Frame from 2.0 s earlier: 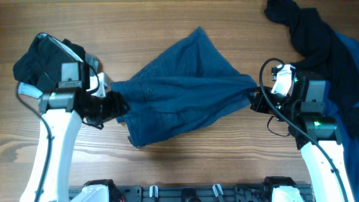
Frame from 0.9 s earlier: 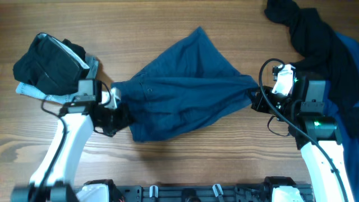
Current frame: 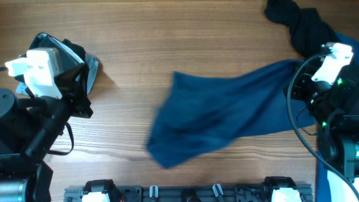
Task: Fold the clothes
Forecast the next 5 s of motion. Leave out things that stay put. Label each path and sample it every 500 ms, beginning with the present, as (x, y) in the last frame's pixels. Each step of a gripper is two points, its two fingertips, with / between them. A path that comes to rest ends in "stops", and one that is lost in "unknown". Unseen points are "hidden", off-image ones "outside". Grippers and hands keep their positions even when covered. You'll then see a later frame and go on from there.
dark blue shorts: (222, 111) (243, 109) (243, 109) (243, 109) (242, 107) (227, 100) (196, 93) (182, 97) (188, 70) (196, 62) (182, 100)
robot's left gripper: (87, 65)/(87, 65) (119, 85)/(130, 85) (193, 118)/(203, 114) (213, 126)/(223, 118) (219, 117)/(219, 117) (146, 75)/(146, 75) (113, 77)/(113, 77) (80, 81)/(80, 81) (121, 16)/(121, 16) (85, 46)/(85, 46) (108, 18)/(108, 18)
robot's right gripper: (294, 63)/(294, 63) (294, 62)/(294, 62) (292, 64)/(292, 64) (290, 65)/(290, 65) (290, 65)/(290, 65) (291, 65)/(292, 65) (300, 68)/(300, 68) (331, 77)/(331, 77) (294, 29)/(294, 29) (332, 52)/(332, 52) (312, 34)/(313, 34)

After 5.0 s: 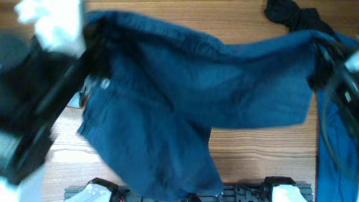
dark blue shorts: (182, 100) (190, 82) (190, 82) (190, 82) (190, 82) (190, 82) (195, 83) (205, 87) (209, 93) (201, 101) (193, 109)
robot's left gripper: (108, 18)/(108, 18) (129, 15)/(157, 20) (105, 44)/(130, 44) (91, 58)/(118, 59) (108, 79)/(132, 76) (118, 85)/(134, 81) (115, 88)/(136, 83) (135, 92)/(152, 90) (133, 120)/(133, 120) (105, 129)/(124, 124) (134, 73)/(140, 72)
robot's right gripper: (312, 34)/(313, 34) (245, 22)/(262, 25) (262, 38)/(280, 42) (281, 52)/(317, 46) (247, 102)/(269, 110) (230, 125)/(231, 125) (248, 124)/(248, 124) (269, 119)/(269, 119) (269, 119)/(269, 119) (263, 99)/(272, 104) (249, 68)/(252, 70)

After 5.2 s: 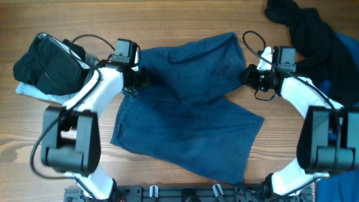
dark blue shorts: (190, 112) (188, 113) (187, 113) (187, 113) (188, 112) (189, 110) (190, 109) (190, 109) (190, 109) (189, 103) (189, 101)
robot's left gripper: (139, 84)/(145, 83) (140, 88)/(141, 88) (128, 83)/(138, 81) (138, 72)/(138, 71) (144, 61)/(149, 60) (142, 72)/(142, 72) (120, 63)/(121, 62) (120, 72)/(124, 71) (156, 102)/(156, 102) (149, 99)/(149, 99) (128, 104)/(135, 103)
robot's right gripper: (239, 76)/(241, 77) (255, 92)/(255, 92) (263, 46)/(264, 46) (220, 52)/(220, 52) (239, 54)/(240, 54) (248, 63)/(248, 63) (250, 68)/(251, 69) (254, 68)/(256, 69) (219, 89)/(219, 89) (213, 68)/(215, 69) (248, 65)/(257, 68)

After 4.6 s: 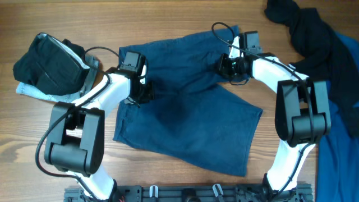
dark blue shorts: (189, 102) (189, 101) (189, 101) (188, 101) (187, 100) (187, 99) (186, 97) (186, 96) (185, 94) stops
robot's left gripper: (147, 98)/(147, 98) (124, 112)/(131, 109) (116, 149)/(129, 139) (114, 141)/(118, 136) (118, 134)/(118, 134) (118, 134)/(118, 133) (118, 134)/(118, 133) (120, 134)/(120, 134) (118, 120)/(118, 120) stops
robot's right gripper: (215, 68)/(219, 70) (250, 70)/(262, 73) (242, 113)/(262, 120) (234, 133)/(251, 141) (225, 144)/(240, 149) (227, 168)/(245, 176) (231, 165)/(242, 172) (229, 148)/(229, 148) (241, 120)/(241, 120) (230, 153)/(240, 158) (223, 144)/(232, 149)

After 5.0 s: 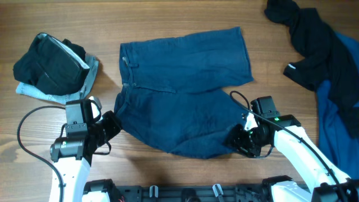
dark blue shorts: (185, 92) (185, 91) (184, 89) (184, 87) (184, 88) (184, 84) (184, 78) (184, 75) stops
robot's left gripper: (119, 122)/(119, 122) (119, 121)/(119, 121) (119, 121)/(119, 121) (119, 121)/(119, 121) (119, 120)/(119, 120) (117, 119)/(117, 119) (115, 110)/(115, 110) (116, 77)/(116, 77) (115, 75)/(120, 72) (114, 83)/(125, 77) (148, 90)/(149, 90)
robot's right gripper: (223, 144)/(232, 150) (226, 148)/(228, 149) (244, 133)/(244, 133) (230, 125)/(237, 128) (227, 127)/(234, 130) (245, 121)/(246, 121) (256, 74)/(256, 74) (245, 34)/(246, 34) (232, 41)/(233, 42) (246, 51)/(250, 53) (214, 81)/(214, 81)

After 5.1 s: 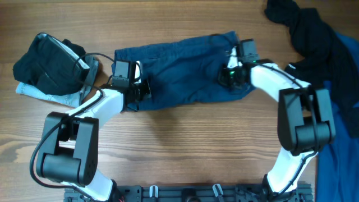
dark blue shorts: (183, 73) (184, 76) (184, 76) (184, 76) (189, 82) (189, 82) (189, 82) (175, 84) (160, 82) (153, 81) (153, 83)
robot's left gripper: (148, 90)/(150, 90) (147, 86)/(148, 86) (152, 76)/(152, 76) (143, 89)/(143, 89) (127, 82)/(150, 76) (108, 108)/(128, 93) (125, 93)/(133, 87) (127, 92)/(127, 91) (99, 64)/(99, 63) (113, 79)/(114, 79) (124, 77)/(125, 77)
robot's right gripper: (219, 82)/(219, 82) (235, 65)/(235, 65) (175, 71)/(175, 71) (232, 58)/(232, 58) (258, 54)/(263, 55) (225, 78)/(233, 79) (213, 81)/(220, 81) (216, 81)/(224, 81) (219, 80)/(227, 81) (191, 64)/(191, 64) (130, 113)/(130, 113)

